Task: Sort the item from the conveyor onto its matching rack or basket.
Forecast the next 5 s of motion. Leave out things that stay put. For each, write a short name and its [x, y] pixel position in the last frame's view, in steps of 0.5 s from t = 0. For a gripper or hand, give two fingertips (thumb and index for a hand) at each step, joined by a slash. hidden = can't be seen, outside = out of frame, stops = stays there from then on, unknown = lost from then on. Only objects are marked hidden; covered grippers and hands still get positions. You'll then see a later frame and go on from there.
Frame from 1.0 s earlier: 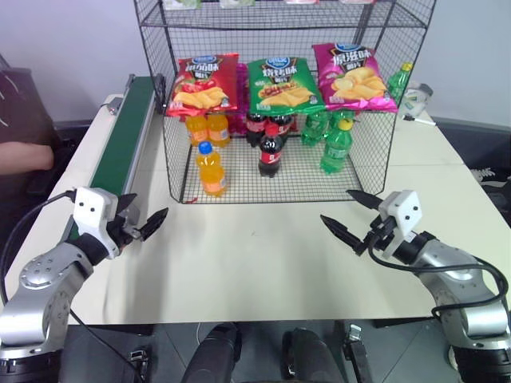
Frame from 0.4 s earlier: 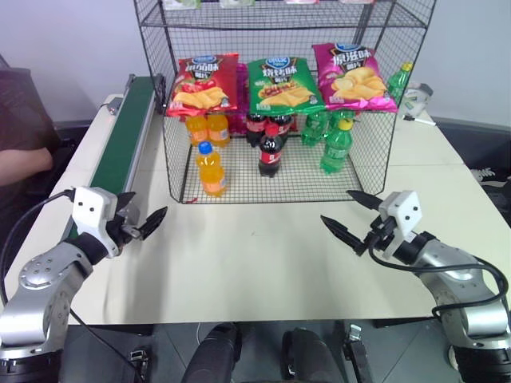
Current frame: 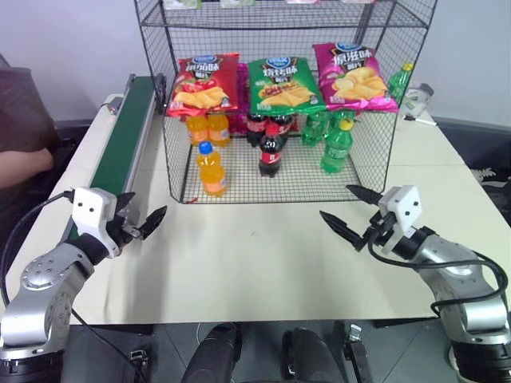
orange soda bottle with blue cap: [211, 170] [211, 170] [206, 167] [179, 147] [150, 105] [128, 73] [121, 88] [112, 105] [105, 125] [94, 147] [82, 172]
left gripper: [135, 192]/[167, 206] [135, 193]/[166, 206] [135, 194]/[166, 204] [126, 187]/[160, 196] [102, 190]/[142, 194] [81, 190]/[125, 191] [82, 189]/[126, 188] [85, 188]/[129, 184] [62, 190]/[109, 185] [51, 187]/[99, 181] [47, 183]/[93, 177]
right gripper: [319, 211]/[346, 186] [317, 214]/[342, 190] [304, 213]/[330, 188] [292, 215]/[318, 189] [276, 219]/[301, 191] [263, 223]/[287, 192] [261, 223]/[284, 193] stops
human hand: outside [83, 138]/[97, 135] [192, 148]/[214, 159] [157, 126]/[175, 119] [129, 85]/[145, 81] [111, 52]/[125, 50] [18, 64]/[30, 56] outside outside outside outside

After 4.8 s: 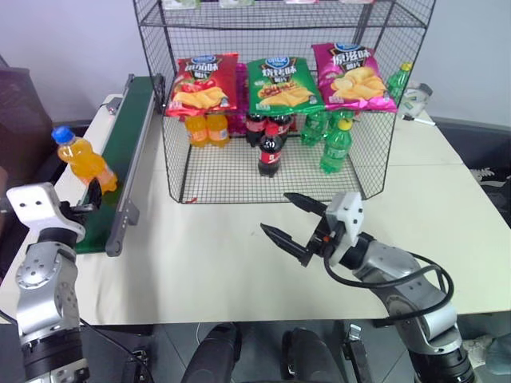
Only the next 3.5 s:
orange soda bottle with blue cap: [86, 161] [76, 188] [109, 172] [161, 159] [202, 164] [209, 167] stops
left gripper: [46, 184]/[95, 178] [49, 180]/[89, 175] [87, 158]/[125, 156] [143, 145]/[178, 146] [189, 150]/[216, 152] [194, 154]/[222, 156] [185, 145]/[218, 148] [169, 144]/[201, 154]
right gripper: [260, 223]/[283, 194] [260, 222]/[283, 193] [260, 223]/[283, 194] [265, 222]/[290, 194] [273, 218]/[299, 192] [272, 216]/[299, 190] [270, 219]/[297, 191] [268, 218]/[295, 190]

